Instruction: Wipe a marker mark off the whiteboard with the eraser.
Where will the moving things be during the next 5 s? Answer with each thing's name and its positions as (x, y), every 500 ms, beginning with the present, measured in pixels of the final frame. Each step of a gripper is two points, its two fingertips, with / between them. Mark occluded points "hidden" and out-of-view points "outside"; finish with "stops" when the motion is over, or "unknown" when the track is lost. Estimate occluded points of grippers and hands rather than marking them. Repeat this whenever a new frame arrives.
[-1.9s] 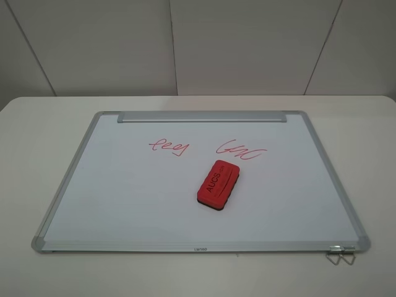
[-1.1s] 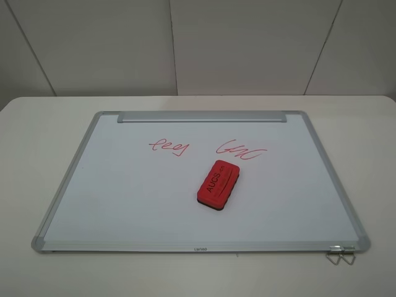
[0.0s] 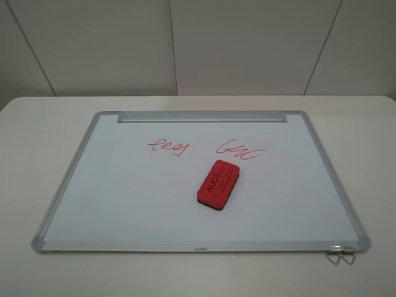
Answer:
red whiteboard eraser: (218, 184) (218, 184) (218, 184) (219, 184) (219, 184) (219, 184) (219, 184) (221, 183) (215, 153) (200, 135) (179, 136)
black robot gripper: outside (285, 149)/(343, 147) (239, 152)/(293, 154) (205, 159)/(253, 166) (205, 168)/(247, 175) (205, 178)/(240, 185) (205, 182)/(237, 189) (206, 181)/(236, 187) (202, 158)/(227, 148) (188, 144)/(209, 126) (169, 147)/(186, 128)

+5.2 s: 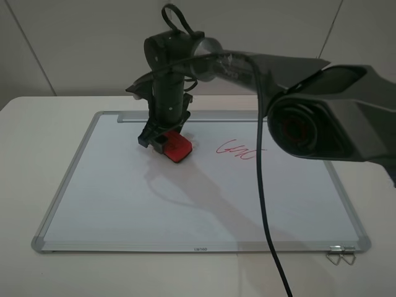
red whiteboard eraser: (170, 142) (165, 148) (173, 145) (187, 141) (191, 141) (167, 149) (162, 147) (178, 137) (188, 132) (186, 132) (185, 133)
black robot gripper: (160, 152)/(177, 134) (155, 159)/(173, 140) (162, 155)/(182, 139) (177, 150)/(197, 136) (180, 150)/(201, 136) (157, 160)/(176, 142) (152, 157)/(171, 140) (168, 146)/(188, 132) (177, 141)/(198, 128) (175, 141)/(196, 128) (174, 142)/(194, 128)

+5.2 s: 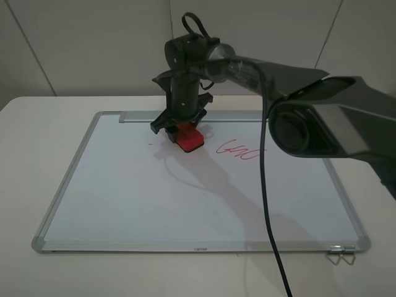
red whiteboard eraser: (184, 133) (164, 145) (161, 146) (183, 132) (161, 144) (147, 155) (196, 148) (247, 141) (314, 167) (326, 187) (324, 196)
black robot gripper: (173, 142)/(194, 128) (154, 154)/(174, 138) (150, 156)/(171, 140) (172, 141)/(192, 126) (150, 154)/(171, 138) (137, 166)/(156, 149) (183, 158)/(206, 143) (231, 149)/(258, 137) (296, 171)/(328, 165) (307, 189)/(341, 184) (304, 191)/(350, 184)

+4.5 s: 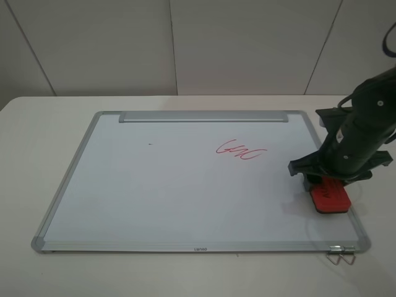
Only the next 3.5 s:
red whiteboard eraser: (327, 187) (324, 196) (322, 202) stops
black robot gripper: (308, 190)/(342, 185) (304, 192)/(350, 184) (338, 173)/(372, 169) (389, 145)/(395, 147) outside outside outside outside

